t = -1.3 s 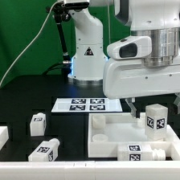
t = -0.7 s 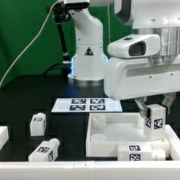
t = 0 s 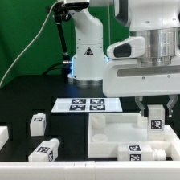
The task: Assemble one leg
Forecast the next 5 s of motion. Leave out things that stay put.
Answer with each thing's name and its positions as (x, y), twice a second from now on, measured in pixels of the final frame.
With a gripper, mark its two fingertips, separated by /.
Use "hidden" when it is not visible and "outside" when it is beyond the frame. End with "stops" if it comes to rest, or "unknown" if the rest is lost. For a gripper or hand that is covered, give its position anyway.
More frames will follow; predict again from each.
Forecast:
gripper: (149, 116)/(164, 116) (151, 115)/(163, 118) (151, 114)/(162, 118) (143, 113)/(174, 118) (142, 115)/(176, 115) (144, 117)/(172, 112) (152, 116)/(164, 114) (151, 116)/(166, 116) (150, 115)/(163, 117) (150, 115)/(161, 118) (141, 115)/(171, 119)

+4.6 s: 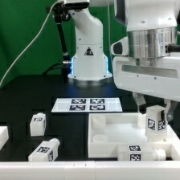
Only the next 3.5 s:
white table leg with tags: (156, 123) (157, 123) (157, 123) (157, 123) (157, 123) (154, 124) (154, 125) (150, 125)
white square tabletop: (129, 134) (129, 134) (129, 134) (129, 134) (129, 134) (127, 134) (127, 134) (123, 133)
gripper: (146, 114)/(164, 119) (141, 115)/(173, 118) (139, 117)/(173, 117) (140, 119)/(169, 115) (144, 120)/(163, 114) (148, 118)/(159, 115) (146, 118)/(161, 117) (144, 117)/(159, 119)

